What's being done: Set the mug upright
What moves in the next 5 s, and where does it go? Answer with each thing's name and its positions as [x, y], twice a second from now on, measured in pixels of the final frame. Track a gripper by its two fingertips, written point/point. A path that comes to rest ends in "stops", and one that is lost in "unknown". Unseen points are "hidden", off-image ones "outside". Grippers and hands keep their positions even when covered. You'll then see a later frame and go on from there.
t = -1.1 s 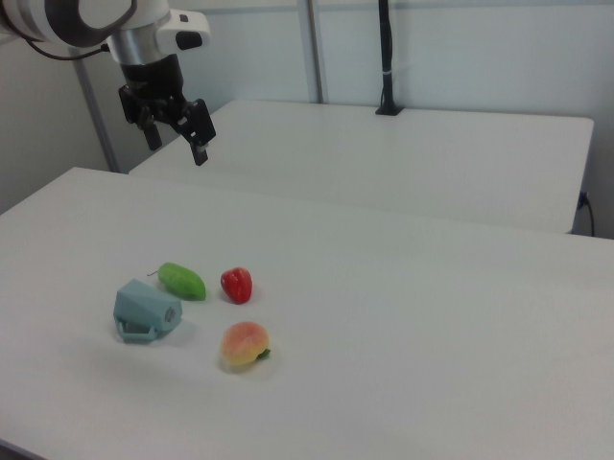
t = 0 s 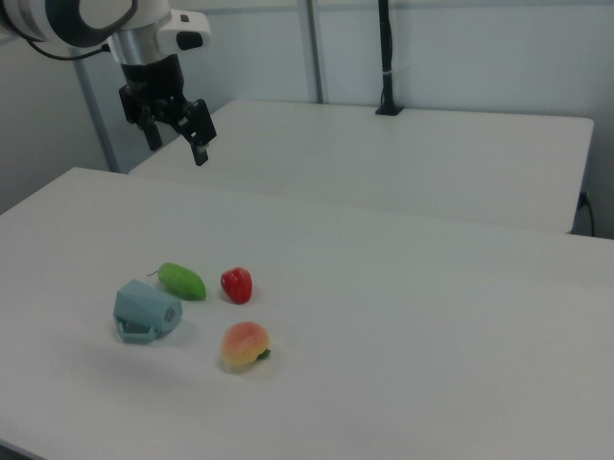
teal hexagonal mug: [146, 311] [146, 311] [146, 311] [146, 312] [147, 312] [148, 313] [143, 310] [134, 304] [124, 284] [114, 245] [116, 260]
gripper: [202, 162]/[161, 149] [142, 177]/[101, 170] [116, 224]/[79, 224] [131, 262]/[101, 266] [142, 289]/[116, 296] [157, 294]/[133, 305] [166, 305]/[155, 314] [163, 303]/[158, 306] [138, 286]/[135, 286] [134, 246]/[131, 245] [127, 278]/[123, 277]

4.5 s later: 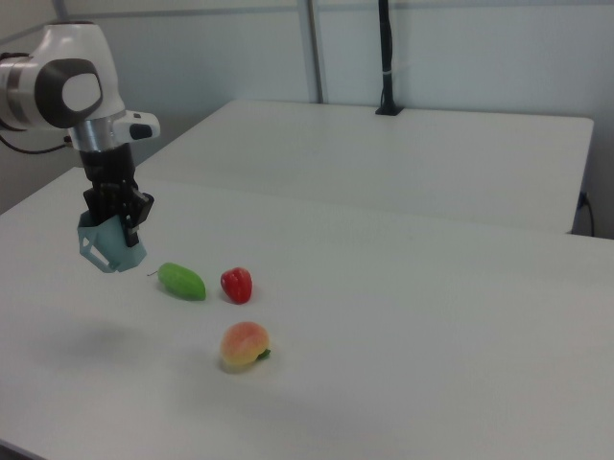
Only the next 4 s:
teal hexagonal mug: [113, 241] [116, 262] [119, 282] [120, 290] stops
gripper: [134, 245]/[131, 245] [127, 281]/[123, 280] [142, 296]/[138, 295] [144, 297]/[133, 295] [160, 280]/[119, 274] [148, 229]/[107, 219] [151, 189]/[115, 172] [192, 171]/[153, 154] [204, 169]/[158, 157]

